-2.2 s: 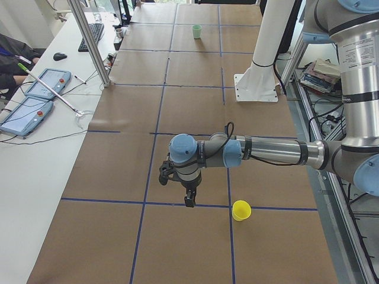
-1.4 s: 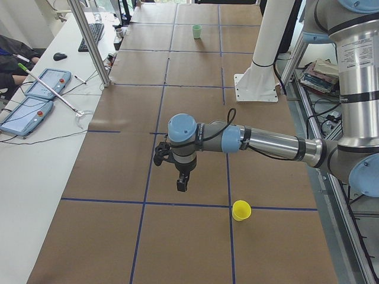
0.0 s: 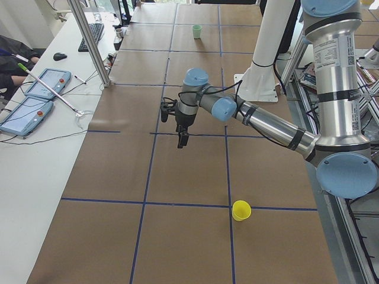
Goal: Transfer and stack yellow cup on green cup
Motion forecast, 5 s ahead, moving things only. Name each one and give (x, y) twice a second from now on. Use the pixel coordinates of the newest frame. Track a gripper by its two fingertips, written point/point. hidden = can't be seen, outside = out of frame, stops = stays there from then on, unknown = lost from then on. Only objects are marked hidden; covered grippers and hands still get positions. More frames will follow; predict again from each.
yellow cup: (241, 211) (241, 211) (241, 211) (241, 211) (241, 211) (241, 211) (241, 212) (241, 214) (241, 216) (240, 218) (237, 224)
robot's left gripper: (180, 148)/(178, 133) (195, 150)/(186, 139) (215, 161)/(200, 153) (228, 171)/(210, 166) (240, 192)/(222, 187) (243, 206)/(225, 201) (245, 212)/(226, 207) (247, 217)/(227, 211) (247, 226)/(227, 220) (244, 231)/(229, 226) (245, 238)/(230, 233)

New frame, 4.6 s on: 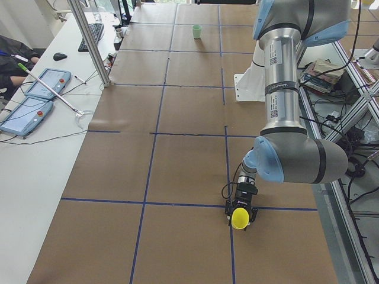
yellow cup: (240, 218) (237, 225) (225, 228) (191, 223) (160, 211) (137, 176) (129, 132) (126, 93) (137, 76) (144, 70) (150, 65)
robot's left gripper: (244, 231)/(229, 227) (245, 239)/(230, 235) (231, 244)/(216, 238) (201, 248)/(187, 240) (159, 227)/(149, 215) (135, 188)/(133, 176) (130, 136)/(135, 125) (120, 103)/(126, 93) (133, 85)/(137, 77) (142, 72)/(145, 66) (148, 70)/(149, 64)
robot's right gripper: (199, 6)/(198, 1) (199, 6)/(198, 1) (199, 6)/(198, 1) (199, 6)/(198, 1) (199, 6)/(198, 1) (199, 6)/(198, 1) (199, 6)/(198, 1) (197, 6)/(196, 1) (191, 6)/(190, 2) (180, 11)/(181, 7) (171, 17)/(172, 12)

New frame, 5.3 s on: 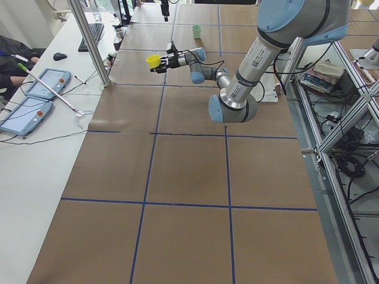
robot's right gripper: (168, 24)/(169, 19) (159, 38)/(160, 31) (159, 47)/(160, 40) (159, 54)/(160, 47) (155, 58)/(157, 52) (158, 62)/(159, 56) (158, 63)/(159, 57) (158, 63)/(159, 58) (160, 64)/(161, 60) stops

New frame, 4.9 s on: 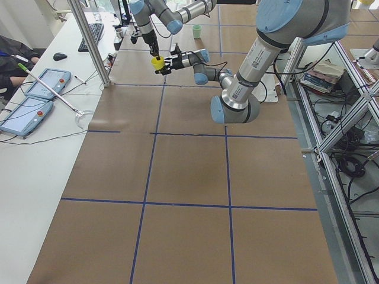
yellow cup: (158, 63) (152, 53) (145, 43) (143, 34) (154, 30) (171, 25) (188, 20) (196, 18) (195, 19) stops
robot's left gripper: (155, 73)/(157, 66) (156, 75)/(158, 67) (156, 79)/(158, 72) (151, 77)/(155, 70) (137, 82)/(143, 74) (140, 100)/(146, 90) (151, 104)/(155, 92) (154, 106)/(157, 94) stops
robot's right gripper: (160, 62)/(160, 62) (157, 58)/(157, 58) (144, 38)/(144, 38) (145, 33)/(145, 33) (155, 28)/(155, 28) (171, 21)/(171, 20) (189, 15)/(189, 15) (197, 15)/(197, 15) (195, 17)/(195, 17) stops

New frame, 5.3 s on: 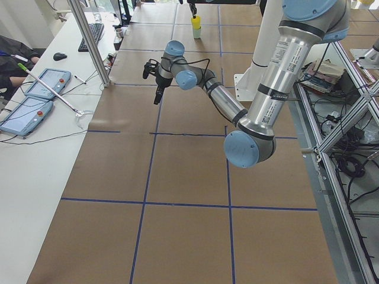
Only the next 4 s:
robot's left gripper: (156, 104)/(159, 93) (157, 105)/(161, 93) (157, 120)/(163, 108) (159, 155)/(168, 140) (183, 191)/(189, 173) (189, 210)/(193, 189) (190, 213)/(193, 192) stops
robot's right gripper: (195, 20)/(194, 19) (195, 18)/(193, 14) (197, 7)/(195, 1) (200, 4)/outside stops

